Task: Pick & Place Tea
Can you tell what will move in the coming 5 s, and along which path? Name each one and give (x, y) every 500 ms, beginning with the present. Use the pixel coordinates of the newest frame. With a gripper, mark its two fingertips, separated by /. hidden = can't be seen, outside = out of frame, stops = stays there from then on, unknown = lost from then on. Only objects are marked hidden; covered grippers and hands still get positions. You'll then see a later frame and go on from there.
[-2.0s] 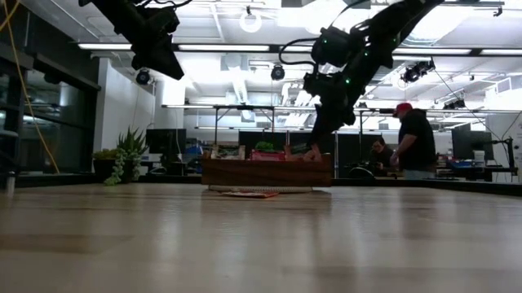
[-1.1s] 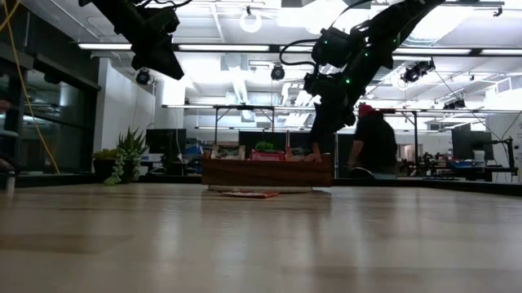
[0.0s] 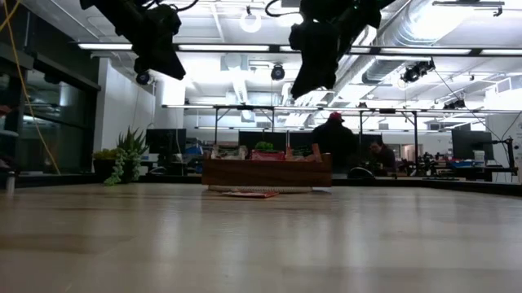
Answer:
robot's left gripper: (182, 77)/(184, 74) (189, 90)/(191, 86) (191, 101)/(193, 95) (204, 126)/(207, 119) (202, 171)/(207, 165) (206, 175)/(210, 170) (205, 176)/(210, 171) (207, 177)/(212, 172) (207, 195)/(214, 189) (205, 198)/(225, 179) (208, 204)/(228, 185)
robot's right gripper: (291, 92)/(292, 96) (282, 96)/(282, 96) (282, 124)/(282, 124) (281, 148)/(281, 148) (273, 167)/(273, 167) (265, 177)/(265, 177) (260, 193)/(260, 193) (261, 204)/(261, 204) (261, 203)/(261, 203) (260, 203)/(260, 203) (252, 194)/(252, 194)

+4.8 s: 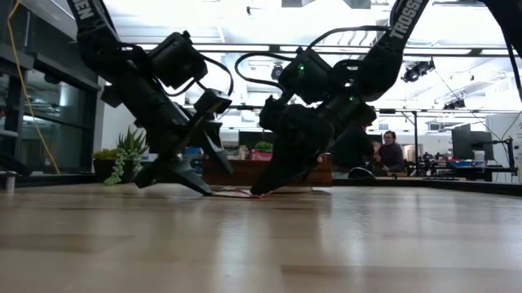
orange-red tea packet: (241, 193) (241, 193) (242, 193) (250, 177) (260, 146) (267, 109) (273, 77) stops
robot's left gripper: (207, 202)/(228, 183) (213, 205)/(233, 185) (215, 204)/(219, 200) (217, 195)/(217, 195) (239, 136)/(239, 136) (256, 77)/(256, 77) (257, 75)/(257, 75) (256, 76)/(256, 76) (256, 76)/(256, 76) (256, 76)/(256, 76) (257, 76)/(259, 73)
robot's right gripper: (255, 198)/(255, 198) (251, 194)/(251, 194) (251, 193)/(251, 193) (252, 165)/(252, 165) (278, 109)/(278, 110) (290, 51)/(288, 60) (285, 41)/(281, 58) (273, 47)/(270, 62) (266, 55)/(265, 63) (266, 60)/(266, 60) (268, 52)/(268, 52)

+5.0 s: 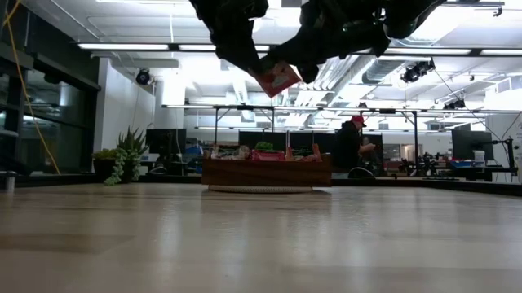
orange-red tea packet: (276, 77) (303, 97) (312, 117) (310, 132) (308, 148) (306, 163) stops
robot's left gripper: (257, 76)/(259, 73) (228, 63)/(236, 58) (209, 56)/(219, 45) (208, 65)/(220, 51) (203, 52)/(214, 38) (202, 52)/(212, 38) (201, 53)/(212, 39) (201, 53)/(212, 39) (193, 41)/(202, 25) (138, 26)/(144, 13) (147, 55)/(148, 38)
robot's right gripper: (268, 52)/(268, 52) (294, 79)/(294, 79) (305, 97)/(305, 97) (300, 121)/(300, 121) (292, 138)/(292, 138) (294, 141)/(294, 141) (298, 147)/(300, 150) (307, 131)/(308, 134) (318, 93)/(319, 97) (370, 28)/(369, 35) (389, 16)/(387, 25)

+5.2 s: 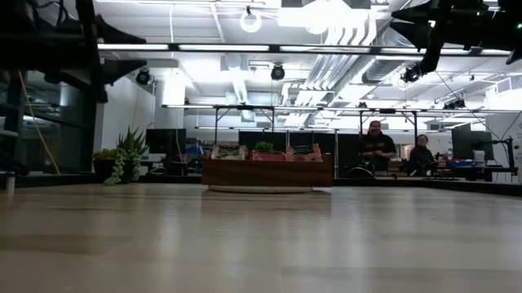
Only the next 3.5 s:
robot's left gripper: (148, 62)/(148, 43) (149, 71)/(149, 52) (149, 72)/(150, 54) (145, 58)/(141, 38) (143, 49)/(139, 30) (138, 98)/(134, 88) stops
robot's right gripper: (390, 14)/(389, 23) (399, 26)/(398, 35) (398, 17)/(396, 27) outside (416, 11)/(412, 21) (403, 50)/(402, 56) (402, 62)/(400, 65) (402, 62)/(400, 65)

